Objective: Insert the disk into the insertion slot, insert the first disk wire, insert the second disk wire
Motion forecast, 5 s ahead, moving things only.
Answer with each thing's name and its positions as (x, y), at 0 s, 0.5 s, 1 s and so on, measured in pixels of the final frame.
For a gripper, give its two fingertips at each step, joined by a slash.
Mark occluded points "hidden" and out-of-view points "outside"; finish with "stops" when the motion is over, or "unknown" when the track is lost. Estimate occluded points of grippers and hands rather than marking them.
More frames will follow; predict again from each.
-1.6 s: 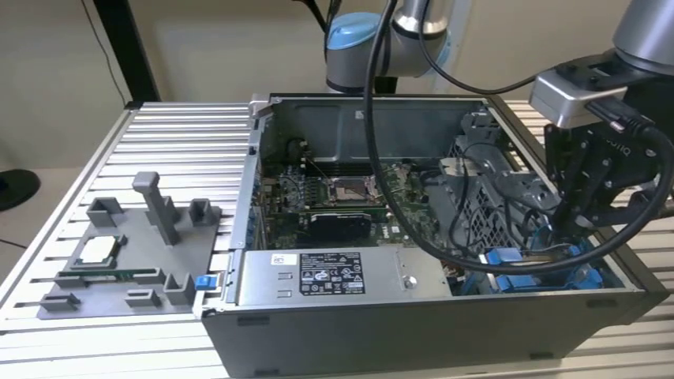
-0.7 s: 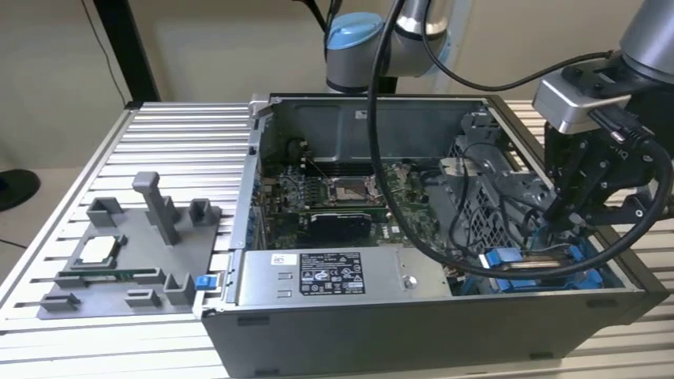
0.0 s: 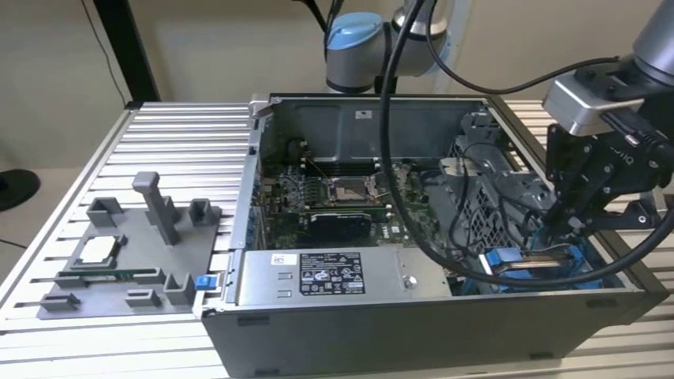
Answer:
gripper: (556, 225)/(556, 225) (558, 227)/(558, 227) (565, 229)/(565, 229) (566, 229)/(566, 229) (566, 229)/(566, 229) (566, 229)/(566, 229) (565, 230)/(565, 230) (563, 232)/(563, 232) (563, 235)/(563, 235) stops

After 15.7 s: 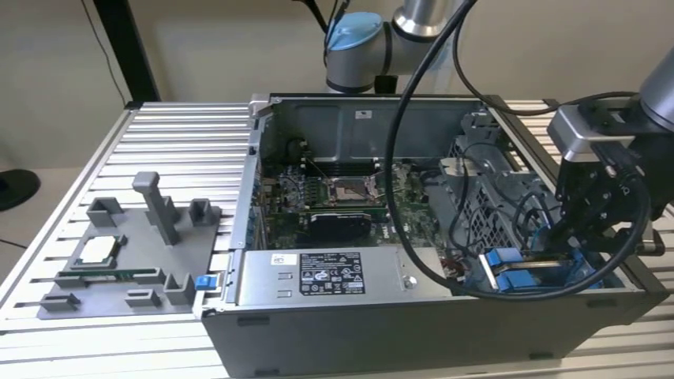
gripper: (559, 242)/(559, 242) (558, 242)/(558, 242) (557, 243)/(557, 243) (556, 243)/(556, 243) (553, 245)/(553, 245) (548, 233)/(560, 257) (543, 209)/(575, 273) (548, 202)/(581, 267) (552, 196)/(587, 261) stops

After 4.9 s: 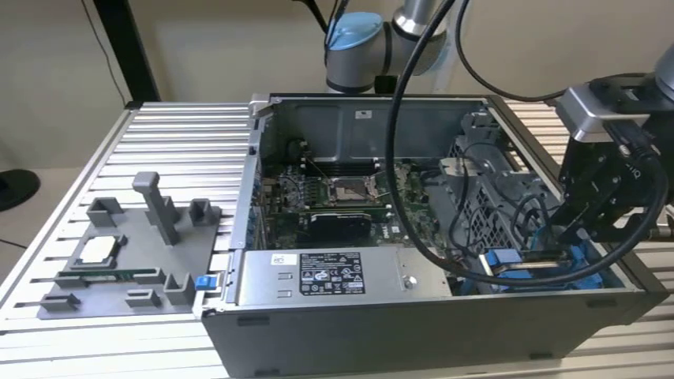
gripper: (554, 192)/(589, 258) (556, 192)/(592, 257) (559, 188)/(595, 254) (562, 183)/(600, 249) (562, 183)/(600, 248) (565, 183)/(603, 248) (571, 182)/(610, 248) (578, 182)/(618, 247) stops

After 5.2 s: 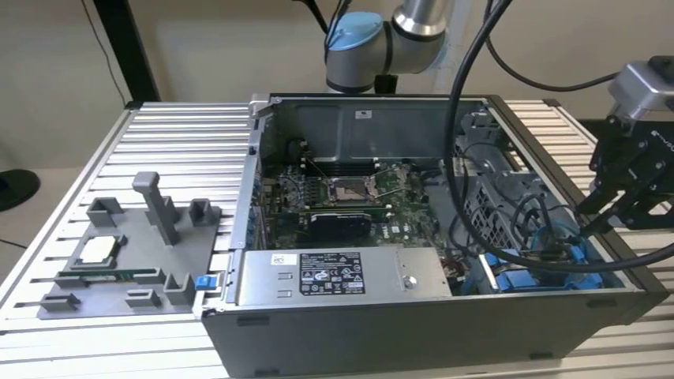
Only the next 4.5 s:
gripper: (581, 181)/(620, 246) (583, 181)/(622, 246) (587, 182)/(626, 248) (587, 182)/(626, 248) (588, 183)/(628, 249) (589, 185)/(629, 251) (586, 187)/(627, 255) (586, 190)/(627, 258) (585, 191)/(625, 259) (583, 188)/(622, 256)

